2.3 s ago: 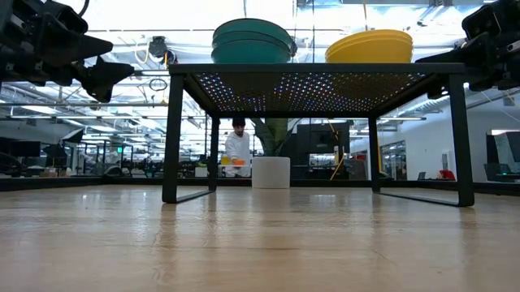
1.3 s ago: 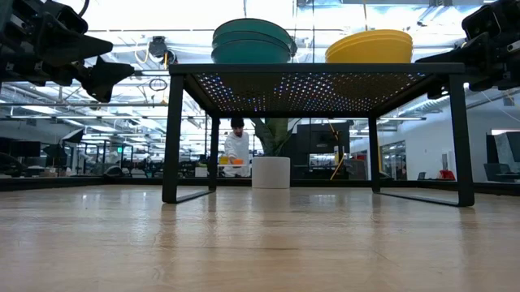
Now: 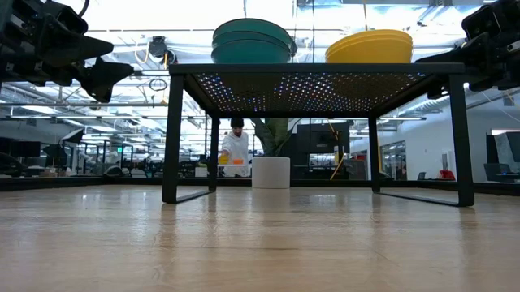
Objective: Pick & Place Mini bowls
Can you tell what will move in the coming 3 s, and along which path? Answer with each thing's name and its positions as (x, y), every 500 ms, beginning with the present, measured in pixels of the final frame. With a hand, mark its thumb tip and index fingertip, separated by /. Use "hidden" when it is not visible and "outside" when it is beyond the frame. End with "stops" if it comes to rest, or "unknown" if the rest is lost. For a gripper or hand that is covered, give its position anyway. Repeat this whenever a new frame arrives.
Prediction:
small yellow bowl stack: (223, 160) (230, 164) (232, 168) (232, 172) stops
hand on the left: (227, 156)/(223, 157) (231, 160)/(227, 161) (230, 163)/(227, 164) (229, 166)/(226, 167) (227, 164)/(223, 165) (224, 169)/(222, 170) outside

